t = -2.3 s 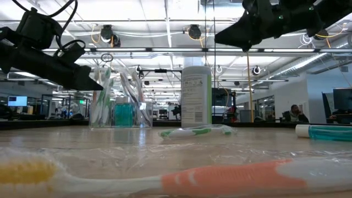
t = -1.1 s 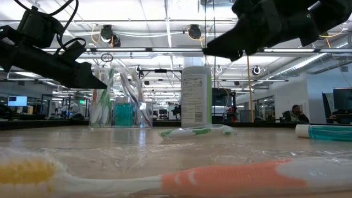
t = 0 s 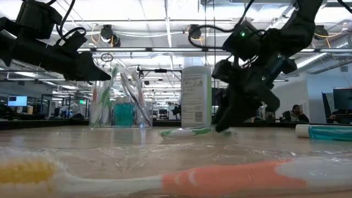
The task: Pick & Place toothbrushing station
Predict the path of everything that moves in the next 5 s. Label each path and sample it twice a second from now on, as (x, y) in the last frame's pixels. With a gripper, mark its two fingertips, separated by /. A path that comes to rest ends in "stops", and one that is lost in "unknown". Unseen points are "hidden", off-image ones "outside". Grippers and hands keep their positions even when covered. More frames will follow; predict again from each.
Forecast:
green and white wrapped toothbrush: (197, 132) (193, 130) (178, 113) (147, 77) (142, 74) (144, 80) (144, 82) (143, 82) (143, 86) (145, 86) (151, 66)
robot's left gripper: (107, 78)/(111, 77) (107, 74)/(112, 72) (112, 50)/(114, 46) (126, 37)/(124, 26) (149, 75)/(151, 65) (157, 88)/(159, 79) (158, 89)/(160, 80) (162, 82)/(163, 77) (161, 82)/(161, 81) (162, 81)/(162, 81) (162, 48)/(162, 48)
robot's right gripper: (217, 130)/(212, 128) (214, 133)/(213, 133) (201, 117)/(201, 116) (176, 83)/(176, 83) (173, 90)/(172, 89) (173, 87)/(173, 86) (170, 81)/(169, 79) (169, 80)/(169, 79) (170, 81)/(169, 78) (167, 74)/(165, 66) (185, 47)/(184, 38)

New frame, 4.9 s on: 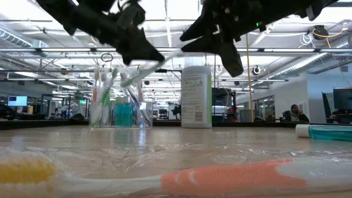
green and white wrapped toothbrush: (151, 69) (155, 54) (150, 87) (145, 96) (146, 97) (139, 101) stops
clear toothbrush holder: (121, 114) (121, 114) (121, 114) (121, 114) (121, 114) (115, 114) (114, 114) stops
robot's left gripper: (163, 59)/(164, 59) (160, 41)/(160, 41) (159, 67)/(159, 67) (152, 78)/(152, 78) (155, 83)/(155, 83) (145, 81)/(145, 82) (140, 79)/(141, 79) (138, 86)/(139, 86) (146, 95)/(147, 95) (146, 95)/(147, 95) (144, 95)/(149, 99)
robot's right gripper: (183, 50)/(182, 41) (185, 48)/(184, 39) (185, 48)/(184, 40) (185, 48)/(184, 40) (185, 48)/(185, 43) (188, 50)/(188, 46) stops

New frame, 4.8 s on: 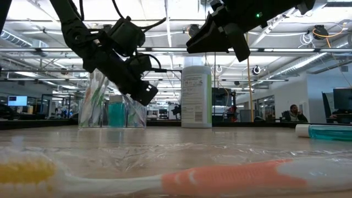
green and white wrapped toothbrush: (139, 103) (141, 101) (142, 100) (142, 99) (142, 98) (138, 97) (135, 97) stops
robot's left gripper: (145, 96)/(148, 98) (147, 84)/(154, 88) (151, 86)/(158, 87) (151, 93)/(155, 93) (157, 82)/(158, 82) (142, 84)/(143, 84) (140, 85)/(142, 86) (131, 75)/(134, 78) (130, 75)/(134, 77) (133, 51)/(136, 51) (133, 43)/(133, 38)
robot's right gripper: (189, 50)/(188, 46) (189, 51)/(188, 46) (189, 52)/(188, 47) (189, 52)/(188, 47) (189, 52)/(188, 47) (189, 53)/(189, 48) (189, 53)/(189, 48) (189, 53)/(189, 48) (189, 52)/(189, 48) (182, 54)/(181, 53) (185, 61)/(184, 62)

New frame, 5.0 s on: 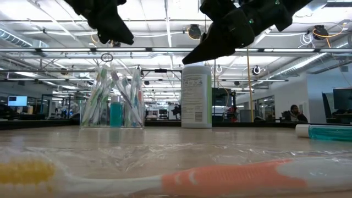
orange and white wrapped toothbrush: hidden hidden hidden hidden hidden hidden hidden (323, 84) (262, 76) (198, 63) (172, 50)
robot's left gripper: (133, 43)/(133, 38) (133, 49)/(131, 43) (133, 53)/(133, 47) (134, 53)/(134, 48) (134, 54)/(133, 50) (134, 54)/(133, 49) (135, 53)/(134, 48) (135, 54)/(135, 50) (136, 52)/(135, 48) (123, 25)/(122, 20) (113, 27)/(112, 24)
robot's right gripper: (185, 61)/(184, 62) (194, 66)/(192, 68) (286, 75)/(284, 83) outside outside outside outside outside (242, 38)/(242, 38) (198, 32)/(198, 32) (180, 24)/(180, 24)

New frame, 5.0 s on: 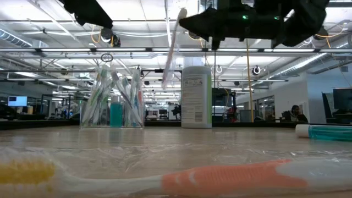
orange and white wrapped toothbrush: (172, 50) (141, 63) (142, 83) (142, 94) stops
orange and white wrapped toothbrush: (179, 177) (179, 177) (179, 177) (179, 177) (179, 177) (179, 177) (179, 177) (179, 177) (180, 179) (177, 158) (158, 42)
robot's left gripper: (113, 27)/(112, 24) (115, 33)/(115, 30) (112, 36)/(112, 33) (112, 36)/(112, 32) (110, 38)/(110, 35) (110, 38)/(110, 35) (110, 38)/(110, 35) (110, 38)/(110, 34) (110, 38)/(110, 34) (110, 38)/(110, 34) (114, 33)/(114, 30)
robot's right gripper: (180, 24)/(180, 24) (149, 37)/(149, 37) (148, 68)/(148, 68) (148, 74)/(150, 75) (154, 86)/(159, 87) (174, 84)/(173, 91) (272, 97)/(247, 110) (334, 112)/(282, 125) outside/(291, 169) (270, 150)/(266, 151) (176, 33)/(176, 33)

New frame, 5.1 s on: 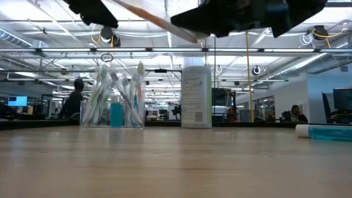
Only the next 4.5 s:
orange and white wrapped toothbrush: (154, 19) (157, 23) (163, 42) (166, 40) (165, 13) (164, 5) (167, 5) (170, 5) stops
robot's left gripper: (118, 28)/(118, 24) outside (111, 1)/outside (112, 10)/(111, 7) (119, 18)/(118, 14) (141, 4)/outside outside outside outside outside
robot's right gripper: (172, 20)/(172, 20) (175, 24)/(175, 24) (178, 40)/(178, 40) (179, 38)/(179, 38) (173, 7)/(173, 7) (173, 3)/(173, 3) outside outside stops

